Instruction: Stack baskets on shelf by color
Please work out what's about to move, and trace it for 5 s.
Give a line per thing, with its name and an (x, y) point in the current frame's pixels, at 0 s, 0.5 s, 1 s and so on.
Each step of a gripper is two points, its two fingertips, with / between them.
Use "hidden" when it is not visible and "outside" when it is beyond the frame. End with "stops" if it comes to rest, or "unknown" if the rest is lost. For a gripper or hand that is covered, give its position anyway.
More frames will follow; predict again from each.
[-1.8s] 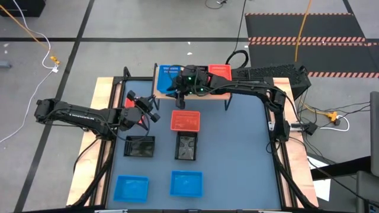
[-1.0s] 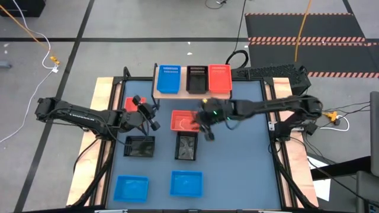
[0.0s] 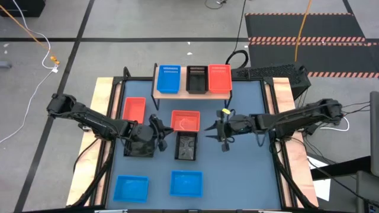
red plastic basket: (185, 121) (185, 121) (185, 121) (185, 121) (185, 121) (185, 121) (185, 121) (186, 120) (192, 120) (201, 115) (210, 85)
robot's left gripper: (173, 130)/(173, 131) (175, 128)/(175, 129) (178, 121)/(178, 122) (181, 125)/(181, 126) (183, 126)/(184, 127) (181, 125)/(181, 126) (180, 120)/(180, 121) stops
robot's right gripper: (204, 135)/(204, 130) (216, 134)/(216, 129) (224, 136)/(223, 131) (222, 141)/(221, 137) (209, 144)/(208, 139) (203, 133)/(203, 124) (201, 130)/(200, 123) (198, 125)/(194, 121) (200, 126)/(198, 125) (207, 136)/(207, 136) (205, 113)/(205, 113)

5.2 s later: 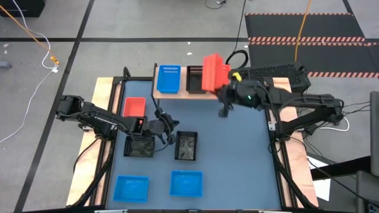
red plastic basket: (213, 73) (221, 62) (220, 69) (220, 71) (220, 73) (219, 75) stops
robot's right gripper: (210, 91)/(210, 91) (217, 79)/(217, 79) (216, 84)/(216, 84) (217, 84)/(218, 82) (217, 84)/(218, 81) (213, 86)/(213, 85) (213, 88)/(214, 86) (207, 94)/(207, 87) (198, 137)/(194, 129) (190, 153)/(188, 146) (182, 164)/(181, 158)

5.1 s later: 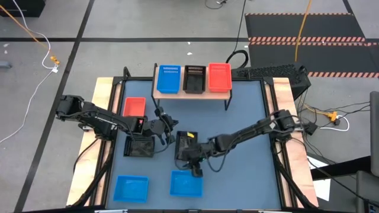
black plastic basket: (186, 146) (187, 141) (187, 141) (187, 141) (189, 141) (188, 132) (190, 97) (193, 77) stops
robot's left gripper: (178, 121)/(178, 122) (174, 123)/(174, 124) (172, 125)/(172, 126) (171, 125)/(171, 126) (171, 125)/(171, 126) (169, 128)/(169, 129) (169, 136)/(170, 137) stops
robot's right gripper: (182, 165)/(181, 160) (182, 165)/(182, 159) (179, 162)/(178, 156) (182, 158)/(183, 153) (190, 157)/(190, 154) (195, 153)/(195, 153) (193, 110)/(193, 110) (198, 88)/(198, 88) (201, 87)/(201, 87) (200, 88)/(200, 87) (200, 86)/(200, 83)

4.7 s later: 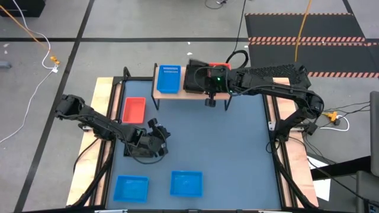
black plastic basket: (140, 146) (140, 146) (140, 146) (140, 146) (140, 146) (140, 146) (137, 147) (133, 148) (128, 150) (131, 154) (133, 157)
robot's left gripper: (170, 134)/(170, 135) (169, 135)/(170, 136) (168, 136)/(168, 137) (168, 132)/(168, 133) (154, 126)/(155, 127) (142, 123)/(143, 123) (138, 123)/(139, 123) (135, 123)/(136, 123) stops
robot's right gripper: (199, 87)/(199, 86) (200, 91)/(201, 87) (192, 122)/(192, 118) (191, 137)/(191, 132) (165, 143)/(165, 139) (145, 144)/(145, 139) (149, 150)/(148, 143) (155, 149)/(152, 143) (153, 148)/(150, 143) (154, 149)/(151, 145) (153, 137)/(152, 131)

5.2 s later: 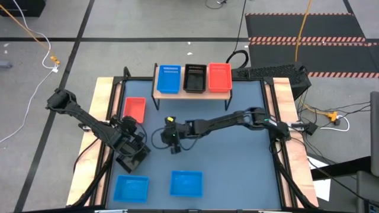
blue plastic basket: (187, 183) (187, 183) (187, 183) (181, 176) (169, 157) (160, 123) (159, 65) (165, 69) (170, 73) (169, 75) (170, 77)
robot's right gripper: (161, 141)/(160, 135) (191, 165)/(187, 160) (206, 185)/(200, 182) (202, 182)/(198, 179) (195, 180)/(195, 179) (174, 129)/(174, 128) (165, 82)/(165, 82) (167, 83)/(168, 82) (173, 85)/(173, 84) (173, 87)/(173, 86) (172, 89)/(173, 87)

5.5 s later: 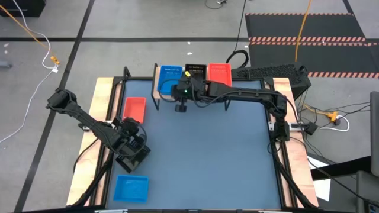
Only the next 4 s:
black plastic basket: (133, 157) (133, 157) (133, 157) (133, 157) (133, 157) (133, 157) (133, 157) (133, 157) (141, 146)
robot's right gripper: (172, 92)/(173, 88) (166, 118)/(165, 114) (156, 146)/(155, 143) (152, 159)/(151, 155) (153, 157)/(151, 150) (152, 157)/(149, 148) (150, 158)/(147, 150) (148, 158)/(145, 152) (154, 151)/(153, 151)

